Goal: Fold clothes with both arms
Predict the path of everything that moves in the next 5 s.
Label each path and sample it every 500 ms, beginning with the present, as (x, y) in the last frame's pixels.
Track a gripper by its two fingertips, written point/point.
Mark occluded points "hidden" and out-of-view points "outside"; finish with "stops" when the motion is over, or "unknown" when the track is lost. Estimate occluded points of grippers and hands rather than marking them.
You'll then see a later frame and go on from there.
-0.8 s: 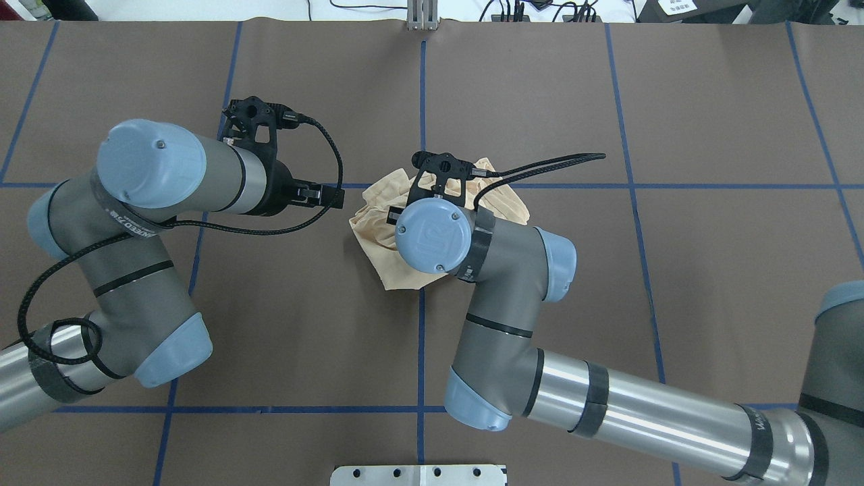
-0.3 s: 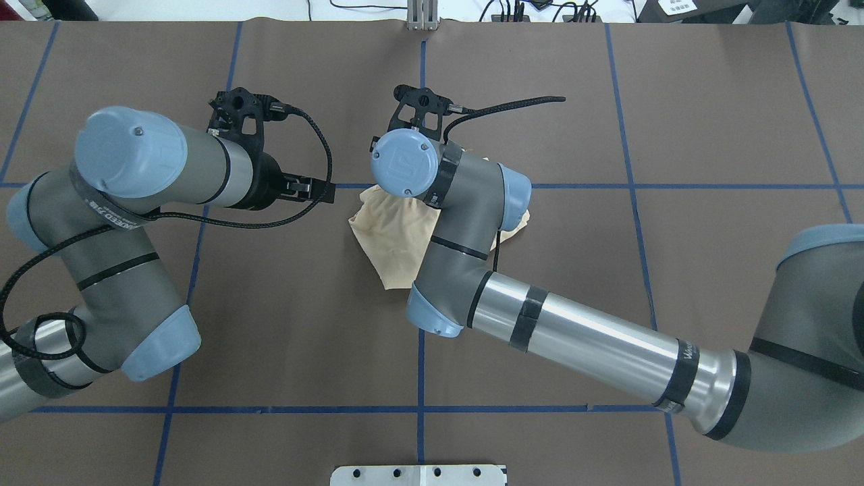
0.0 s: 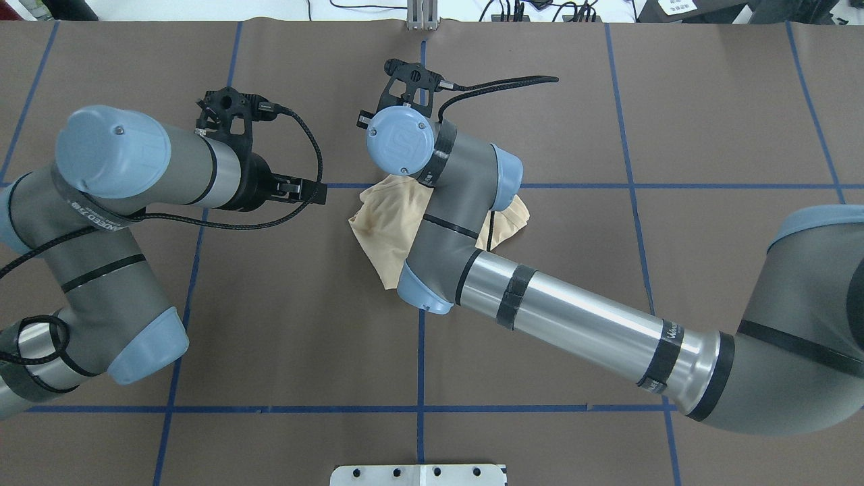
robot's left gripper: (272, 189)/(323, 196) (270, 190)/(321, 198) (270, 191)/(321, 199) (270, 190)/(321, 198) (270, 190)/(321, 197) (261, 193)/(312, 201) (170, 173)/(224, 191) outside/(30, 160) outside outside outside
robot's right gripper: (396, 129)/(396, 129) (399, 123)/(401, 124) (424, 179)/(442, 183) (437, 179)/(453, 182) (443, 128)/(457, 132) (431, 111)/(467, 120) (520, 132)/(572, 141) (704, 167)/(762, 165) outside outside outside

